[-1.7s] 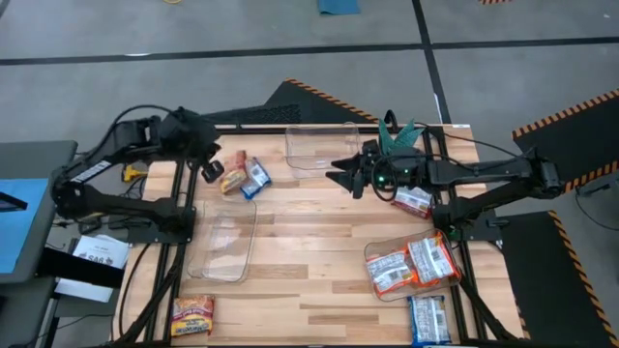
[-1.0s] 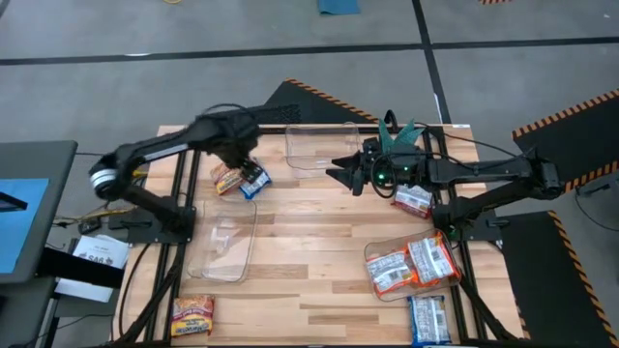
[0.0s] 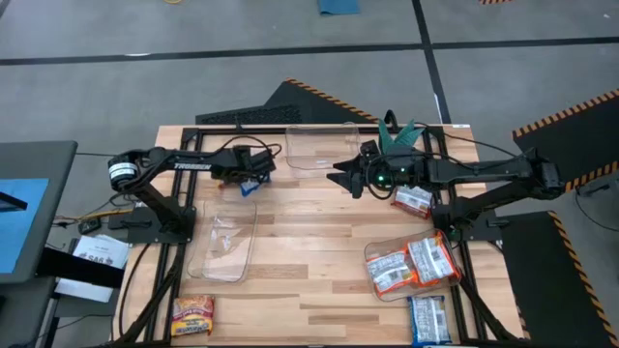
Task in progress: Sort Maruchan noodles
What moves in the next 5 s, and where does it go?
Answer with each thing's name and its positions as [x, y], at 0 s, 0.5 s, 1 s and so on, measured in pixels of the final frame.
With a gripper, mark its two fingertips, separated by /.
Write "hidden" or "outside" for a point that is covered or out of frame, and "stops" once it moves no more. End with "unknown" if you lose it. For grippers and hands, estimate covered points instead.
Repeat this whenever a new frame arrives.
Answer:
red and yellow noodle packet: [230, 172] [232, 176] [234, 180] [239, 186] [229, 219] [231, 222] [230, 219] stops
clear plastic container: [222, 241] [222, 241] [222, 241] [222, 241] [222, 241] [222, 238] [220, 233] [220, 232] [220, 232] stops
robot's left gripper: [238, 169]/[251, 170] [247, 164]/[248, 164] [241, 155]/[241, 155] [233, 191]/[233, 191] [220, 229]/[220, 229] [228, 218]/[228, 218] [227, 210]/[230, 212] [227, 203]/[236, 212] [214, 267]/[212, 283] [217, 300]/[206, 312] [215, 301]/[204, 311]

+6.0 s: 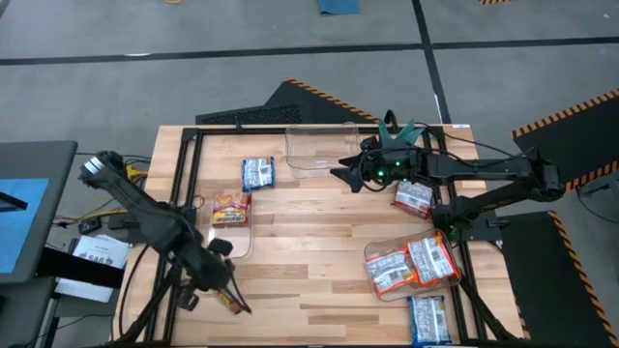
red and yellow noodle packet: [224, 299] [233, 253] [224, 234] [225, 237] [224, 240] stops
red and white noodle packet: [413, 198] [413, 198] [413, 198] [413, 198] [413, 198] [413, 198] [413, 198] [413, 199] [413, 204] [341, 208] [265, 206]
robot's left gripper: [216, 290]/[216, 290] [235, 218]/[235, 218] [224, 223]/[224, 223] [229, 207]/[229, 207] [230, 214]/[230, 214] [238, 216]/[238, 216] [239, 166]/[239, 166] [239, 167]/[239, 167] [240, 169]/[240, 169] [241, 165]/[241, 165] [236, 147]/[236, 147]
robot's right gripper: [330, 171]/[338, 162] [331, 171]/[339, 162] [331, 171]/[339, 162] [330, 171]/[339, 162] [331, 171]/[339, 162] [338, 174]/[344, 165] [393, 208]/[410, 200] [394, 203]/[411, 196] [402, 203]/[403, 202] [350, 209]/[350, 209] [268, 200]/[268, 200]

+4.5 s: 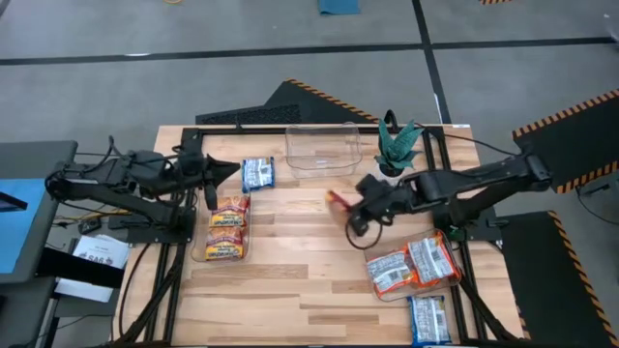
red and white noodle packet: [341, 208] [265, 206] [221, 204] [225, 218] stops
robot's left gripper: [241, 165]/[241, 165] [236, 147]/[236, 147] [228, 136]/[228, 136] [229, 137]/[229, 137] [226, 141]/[226, 141] [228, 156]/[228, 156] [225, 224]/[225, 224] [223, 247]/[223, 247] [237, 231]/[237, 231] [237, 184]/[237, 184] [246, 143]/[248, 147]
robot's right gripper: [350, 209]/[350, 209] [268, 200]/[268, 200] [223, 198]/[223, 198] [214, 202]/[216, 201] [241, 192]/[245, 186] [315, 194]/[317, 188] [332, 197]/[332, 197] [333, 200]/[333, 199] [333, 200]/[334, 199] [330, 198]/[330, 197] [327, 190]/[328, 190]

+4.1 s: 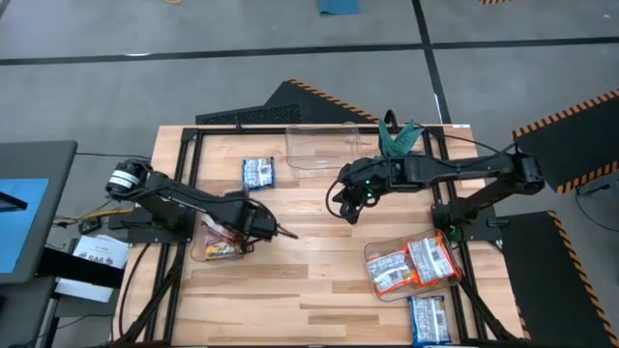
blue noodle packet: [257, 174] [257, 174] [257, 174] [258, 173] [261, 171] [261, 164] [261, 154] [266, 150] [266, 150] [266, 149] [266, 143]
robot's left gripper: [240, 222]/[240, 222] [238, 173]/[238, 173] [248, 147]/[252, 151] [250, 160]/[259, 168] [256, 157]/[264, 164] [258, 158]/[258, 159] [253, 133]/[253, 133] [250, 127]/[250, 127] [256, 140]/[265, 142] [256, 135]/[268, 137] [263, 143]/[272, 145]
robot's right gripper: [333, 200]/[333, 199] [329, 196]/[329, 195] [327, 190]/[328, 190] [327, 193]/[327, 192] [327, 193]/[327, 192] [327, 193]/[327, 192] [326, 192]/[326, 191] [321, 188]/[322, 187] [322, 185]/[322, 184] [322, 183]/[322, 182] [322, 180]/[322, 179]

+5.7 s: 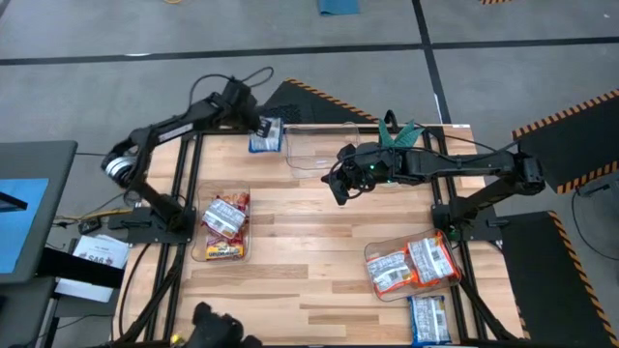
blue noodle packet: [265, 134] [264, 132] [280, 142] [308, 142] [309, 148] [305, 155] stops
robot's left gripper: [260, 124]/[260, 124] [251, 114]/[251, 114] [267, 135]/[267, 135] [303, 129]/[303, 129] [297, 135]/[301, 138] [291, 122]/[299, 129] [255, 113]/[262, 121] [258, 124]/[263, 133] stops
robot's right gripper: [322, 179]/[322, 179] [319, 174]/[320, 173] [324, 162]/[325, 161] [354, 152]/[357, 148] [354, 157]/[357, 153] [378, 219]/[380, 215] [427, 292]/[434, 289] [416, 342]/[426, 339] [411, 335]/[428, 330] [424, 333]/[431, 331] [433, 340]/[433, 340]

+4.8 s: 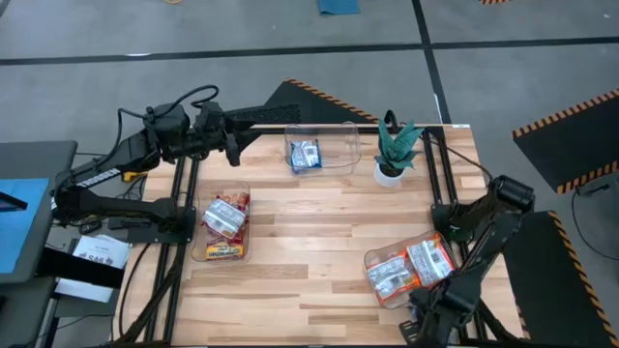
blue noodle packet: [305, 155] [305, 155] [305, 155] [305, 157] [305, 161] [305, 170] stops
blue noodle packet: [426, 324] [406, 327] [338, 239] [333, 190] [329, 152] [328, 162] [326, 167] stops
clear plastic container: [323, 149] [323, 149] [323, 149] [322, 151] [322, 154] [324, 164] stops
robot's left gripper: [256, 121]/[262, 130] [252, 119]/[258, 128] [226, 120]/[228, 134] [229, 115]/[233, 126] [244, 111]/[251, 119] [245, 110]/[251, 119] [225, 123]/[230, 134] [258, 178]/[258, 179] [247, 189]/[247, 189] [231, 187]/[231, 187] [240, 203]/[240, 203]
robot's right gripper: [431, 337]/[431, 337] [418, 346]/[418, 346] [328, 215]/[328, 215] [333, 140]/[333, 140] [326, 154]/[326, 153] [332, 149]/[339, 147] [336, 163]/[340, 159] [358, 196]/[358, 195] [378, 203]/[378, 203] [387, 213]/[387, 213] [388, 213]/[388, 212]

